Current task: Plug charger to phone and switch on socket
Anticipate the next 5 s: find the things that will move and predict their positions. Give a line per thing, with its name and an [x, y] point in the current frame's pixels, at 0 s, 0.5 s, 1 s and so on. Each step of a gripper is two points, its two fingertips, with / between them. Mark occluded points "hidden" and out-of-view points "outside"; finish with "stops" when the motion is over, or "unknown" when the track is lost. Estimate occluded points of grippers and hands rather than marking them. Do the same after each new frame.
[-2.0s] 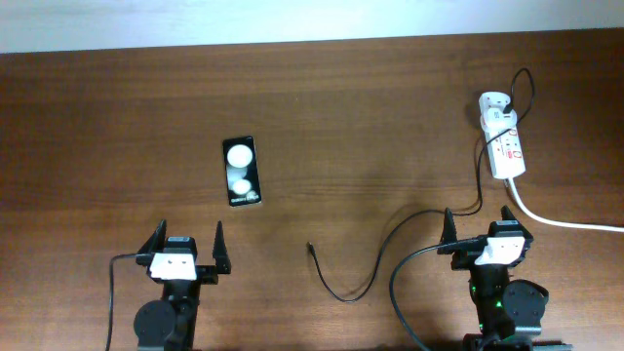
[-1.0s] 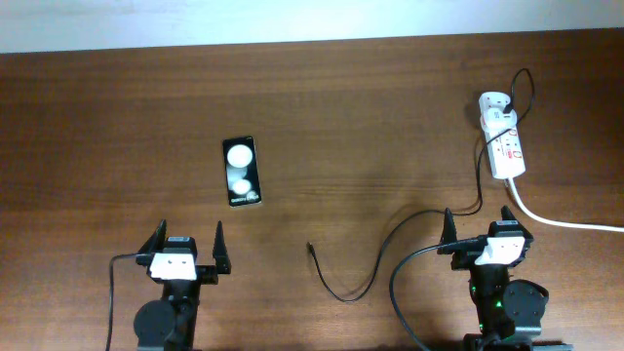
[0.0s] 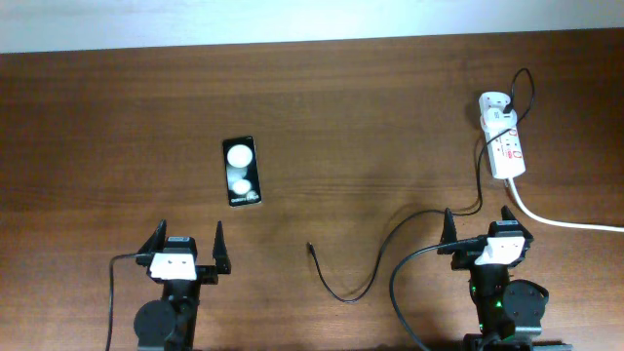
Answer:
robot's left gripper: [166, 224]/[218, 224] [166, 224]/[218, 223] [165, 222]/[217, 222] [150, 211]/[209, 214] [181, 159]/[233, 165] [206, 158]/[252, 161] [205, 137]/[255, 133] [215, 156]/[261, 150] [220, 176]/[263, 173] [218, 174]/[259, 167] [225, 176]/[265, 169]

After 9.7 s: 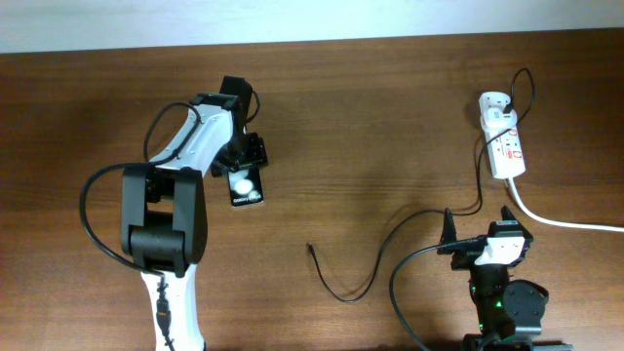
black smartphone: [243, 171] [244, 168] [261, 159] [294, 140] [303, 118] [305, 114] [305, 114] [305, 114] [305, 115] [304, 110] [303, 106]
robot's left gripper: [228, 177]/[258, 170] [229, 174]/[259, 167] [229, 163]/[260, 155] [287, 147]/[309, 130] [302, 131]/[307, 97] [304, 128]/[306, 90] [304, 127]/[306, 90] [304, 127]/[306, 90] [304, 128]/[306, 91] [300, 121]/[306, 90] [299, 121]/[306, 91]

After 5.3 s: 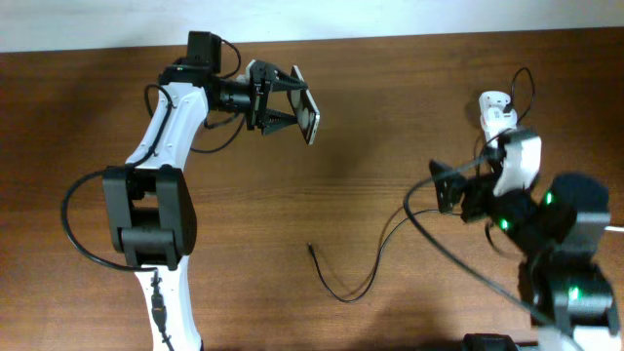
black smartphone: [303, 104] [319, 101] [346, 101] [372, 110] [379, 114] [384, 116] [387, 117] [386, 116] [380, 101] [373, 86] [370, 82]
robot's left gripper: [299, 117]/[306, 87] [306, 113]/[313, 82] [339, 116]/[348, 84] [363, 130]/[375, 98] [370, 134]/[382, 101] [373, 136]/[385, 103] [371, 142]/[388, 96] [338, 121]/[349, 78] [330, 89]/[336, 56] [340, 85]/[350, 45] [355, 91]/[363, 45]
robot's right gripper: [431, 160]/[480, 146] [377, 136]/[411, 128] [352, 120]/[393, 124] [355, 126]/[388, 127] [360, 125]/[388, 126] [371, 126]/[382, 127] [377, 129]/[378, 129] [397, 125]/[397, 126] [382, 102]/[382, 103] [377, 89]/[377, 89] [373, 88]/[373, 88]

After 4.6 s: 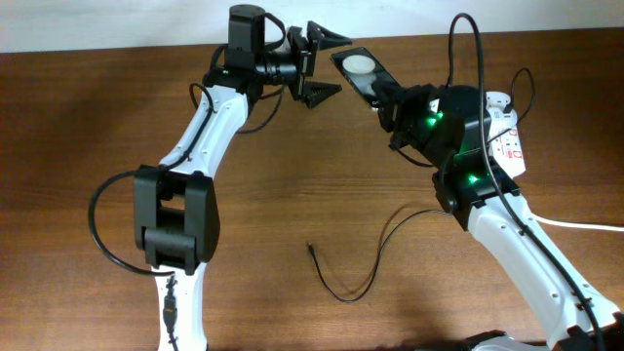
black smartphone: [371, 82] [370, 82] [369, 84] [367, 88] [367, 86] [367, 83] [346, 81] [286, 78] [263, 78] stops
robot's left gripper: [341, 86]/[349, 42] [355, 88]/[363, 41] [360, 83]/[367, 36] [365, 86]/[371, 38] [366, 78]/[370, 46] [368, 63]/[368, 61] [348, 55]/[348, 53] [295, 51]/[295, 50] [271, 50]/[271, 50] stops
robot's right gripper: [376, 86]/[376, 87] [373, 88]/[373, 88] [375, 87]/[375, 87] [371, 92]/[371, 93] [371, 89]/[370, 89] [372, 86]/[372, 87] [372, 72]/[369, 101] [362, 84]/[378, 112] [309, 239]/[348, 224] [304, 269]/[332, 254] [305, 260]/[332, 250]

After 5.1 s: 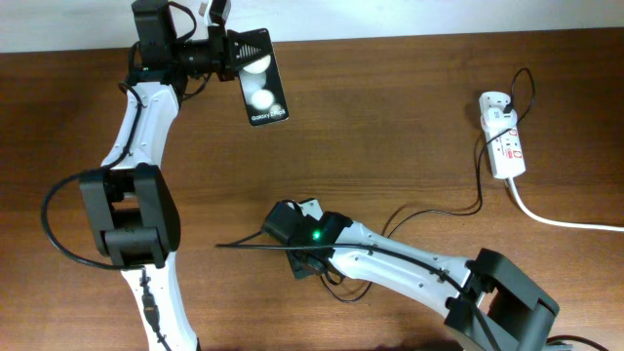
black smartphone: [260, 78] [260, 78] [260, 78] [258, 77] [253, 78] [258, 50] [265, 35] [271, 40] [275, 44] [266, 51] [246, 57]
black charger cable: [429, 211] [429, 211] [429, 211] [430, 210] [417, 158] [414, 146] [411, 138] [411, 138] [411, 141] [405, 145] [395, 149]
robot's left gripper: [271, 50]/[271, 49] [271, 50]/[271, 49] [271, 50]/[271, 49] [269, 49]/[269, 49] [264, 50]/[264, 49] [265, 18]/[265, 17] outside [275, 1]/outside [283, 8]/[283, 7] [291, 19]/[290, 19] [259, 30]/[259, 29]
robot's right gripper: [303, 259]/[331, 249] [305, 255]/[324, 248] [310, 256]/[318, 252] [316, 256]/[316, 256] [293, 173]/[293, 173] [289, 122]/[289, 122] [290, 94]/[290, 94] [291, 94]/[291, 94] [290, 101]/[290, 101] [289, 94]/[291, 96] [310, 100]/[318, 114]

